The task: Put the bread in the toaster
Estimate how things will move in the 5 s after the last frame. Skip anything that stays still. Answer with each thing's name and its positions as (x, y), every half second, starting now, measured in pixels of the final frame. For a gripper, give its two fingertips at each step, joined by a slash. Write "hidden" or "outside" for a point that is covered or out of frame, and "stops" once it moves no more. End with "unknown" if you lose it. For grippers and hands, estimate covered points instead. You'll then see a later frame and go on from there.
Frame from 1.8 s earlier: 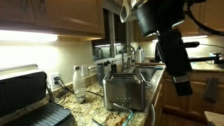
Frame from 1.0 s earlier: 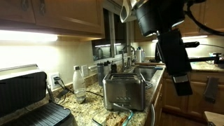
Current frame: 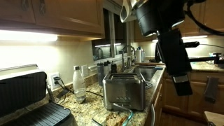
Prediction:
gripper: (175, 75)/(183, 93) (175, 75)/(183, 93) (175, 75)/(183, 93) (175, 75)/(183, 93) (175, 75)/(183, 93) (174, 79)/(182, 98) (172, 81)/(180, 100) (171, 80)/(178, 99) (165, 80)/(167, 97) (160, 85)/(157, 102) (154, 87)/(148, 102)

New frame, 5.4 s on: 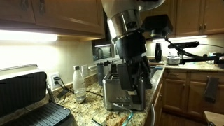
gripper: (148, 89)/(138, 103) (140, 95)/(126, 108) (134, 99)/(118, 111) (129, 105)/(109, 114) (124, 105)/(102, 111) (126, 107)/(104, 112) (130, 113)/(108, 118) (131, 117)/(108, 121) (131, 117)/(110, 120) (131, 114)/(111, 116) (131, 118)/(110, 119)

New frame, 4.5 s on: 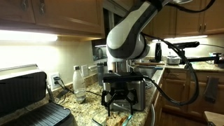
slice of bread: (120, 122) (120, 122) (120, 122) (120, 122) (120, 122) (120, 122) (121, 121) (120, 120) (118, 117) (115, 112) (116, 109)
gripper: (131, 114)/(111, 116) (131, 118)/(110, 120) (131, 121)/(111, 122) (131, 121)/(111, 122) (131, 120)/(112, 121) (128, 123)/(115, 123) (123, 124)/(120, 124) (123, 123)/(120, 124) (121, 119)/(118, 120) (117, 113)/(114, 113) (118, 110)/(115, 110)

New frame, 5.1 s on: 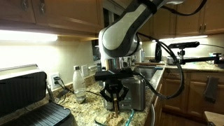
slice of bread: (116, 108) (119, 104) (121, 99) (128, 91) (136, 81) (141, 68) (137, 65) (132, 64) (132, 61) (133, 60) (131, 63)
gripper: (118, 109)/(115, 109) (121, 104)/(118, 105) (125, 99)/(122, 100) (133, 89)/(131, 90) (143, 77)/(141, 78) (148, 64)/(147, 65) (146, 57)/(145, 58) (137, 59)/(136, 60) (139, 57)/(138, 58) (139, 56)/(139, 57) (137, 59)/(137, 60)

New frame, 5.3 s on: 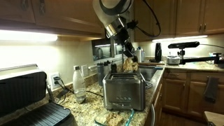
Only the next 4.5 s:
slice of bread: (130, 65) (127, 68) (126, 69) (125, 70) (125, 69) (125, 70) (125, 71) hidden hidden hidden
gripper: (136, 61)/(135, 62) (133, 63)/(133, 64) (131, 64)/(131, 65) (131, 65)/(130, 66) (131, 64)/(131, 65) (131, 66)/(131, 67) (130, 67)/(130, 68) (130, 65)/(129, 69) (129, 63)/(128, 69) unknown

